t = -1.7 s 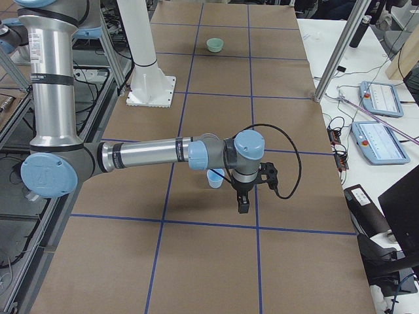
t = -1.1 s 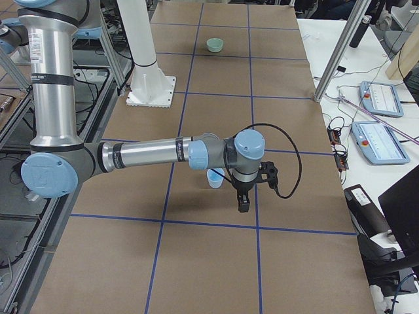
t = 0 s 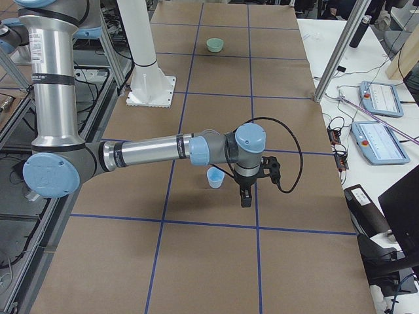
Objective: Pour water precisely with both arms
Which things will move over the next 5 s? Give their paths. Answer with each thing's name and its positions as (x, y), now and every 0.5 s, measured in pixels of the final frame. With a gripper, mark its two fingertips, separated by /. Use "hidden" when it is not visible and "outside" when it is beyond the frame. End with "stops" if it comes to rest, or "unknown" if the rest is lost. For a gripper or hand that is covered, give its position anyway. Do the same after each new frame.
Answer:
pale green bowl: (215, 45) (215, 45) (215, 45) (215, 45) (215, 45) (217, 46) (214, 45) (219, 50) (229, 60) (233, 75) (234, 90)
robot's left gripper: outside (240, 9)/(238, 13) (227, 23)/(225, 29) (219, 31)/(217, 37) (218, 35)/(216, 41) (219, 41)/(218, 44) (215, 42)/(215, 42) (218, 43)/(218, 44) (229, 52)/(229, 52) (233, 73)/(233, 73) (233, 85)/(233, 85)

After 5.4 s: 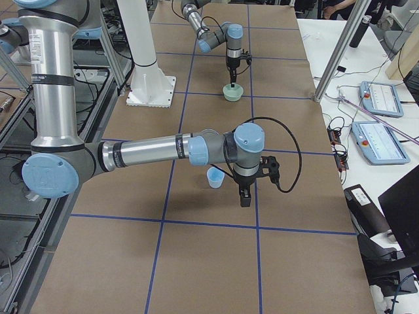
robot's left gripper: (233, 85)/(233, 87) (239, 71)/(240, 77) (246, 41)/(244, 48) (252, 10)/(248, 17) outside/(247, 3) stops
robot's right gripper: (241, 182)/(244, 204) (242, 179)/(244, 201) (243, 165)/(243, 186) (236, 145)/(233, 165) (230, 130)/(223, 146) (223, 133)/(212, 145) (216, 145)/(204, 155) (216, 161)/(203, 171) (217, 170)/(204, 180) (220, 173)/(208, 183) (222, 178)/(210, 188)

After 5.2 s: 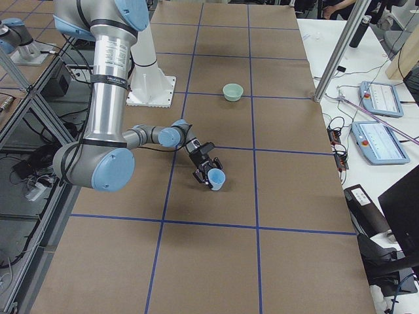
light blue cup: (216, 179) (221, 179) (230, 166) (239, 147) (241, 129) (235, 118) (228, 108) (224, 100) (225, 96) (226, 93) (226, 91)
robot's left gripper: outside/(246, 3) outside/(245, 3) outside outside stops
robot's right gripper: (223, 180)/(211, 188) (228, 181)/(218, 189) (237, 169)/(227, 177) (243, 149)/(238, 158) (248, 123)/(247, 131) (241, 110)/(244, 117) (225, 103)/(232, 109) (222, 98)/(230, 103) (222, 95)/(230, 99) (223, 92)/(232, 95) (223, 90)/(231, 94)

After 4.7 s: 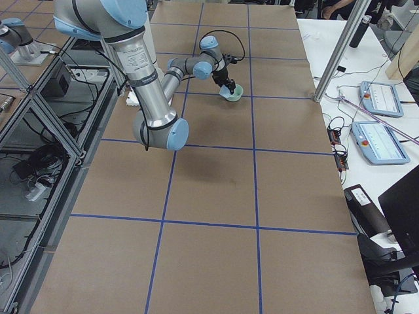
light blue cup: (226, 92) (225, 90) (225, 88) (225, 87) (225, 87) (225, 87) (227, 85) (234, 80) (240, 75) (248, 76) (258, 88)
robot's right gripper: (223, 91)/(232, 94) (222, 90)/(230, 94) (221, 88)/(229, 92) (222, 86)/(230, 90) (222, 88)/(230, 92) (221, 89)/(230, 92) (222, 88)/(230, 91) (226, 84)/(234, 88) (234, 76)/(242, 81) (246, 68)/(251, 76) (260, 73)/(262, 82)

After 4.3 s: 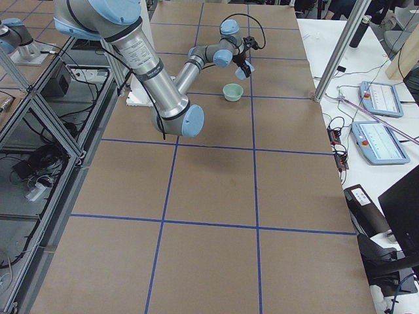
light blue cup: (244, 71) (254, 84) (264, 96) (271, 110) (262, 130) (254, 151) (247, 168) (246, 170) stops
robot's left gripper: outside outside outside/(251, 4) (247, 12)/(249, 17) (244, 24)/(245, 29) (242, 31)/(244, 37) (242, 32)/(244, 37) (242, 32)/(244, 37) (242, 32)/(244, 37) (242, 32)/(244, 37) (241, 40)/(242, 46)
robot's right gripper: (241, 70)/(248, 77) (255, 69)/(258, 78) (267, 85)/(268, 94) (273, 113)/(270, 123) (267, 142)/(261, 151) (259, 161)/(252, 170) (251, 170)/(244, 178) (249, 170)/(240, 181) (250, 166)/(241, 178) (256, 161)/(247, 174) (265, 157)/(257, 169)

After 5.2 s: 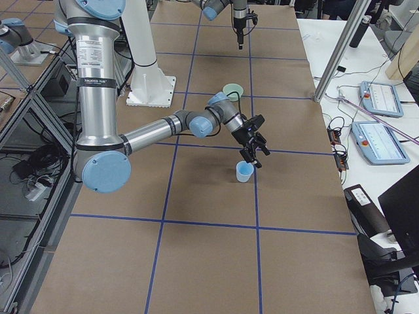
pale green bowl: (233, 92) (233, 92) (233, 92) (233, 92) (233, 92) (232, 91) (235, 86) (235, 68) (234, 48) (233, 35) (231, 34)
robot's left gripper: (239, 43)/(240, 50) (235, 58)/(236, 65) (235, 70)/(236, 79) (234, 78)/(235, 85) (232, 84)/(233, 86) (232, 86)/(232, 86) (234, 80)/(234, 80) (238, 64)/(238, 64) (237, 41)/(237, 41) (232, 28)/(232, 28) (229, 28)/(229, 28)
robot's right gripper: (268, 156)/(261, 168) (273, 159)/(270, 173) (272, 177)/(275, 197) (264, 201)/(272, 224) (263, 203)/(270, 226) (263, 203)/(270, 227) (262, 205)/(270, 228) (261, 205)/(269, 229) (259, 211)/(264, 235) (255, 208)/(257, 232) (254, 205)/(256, 229)

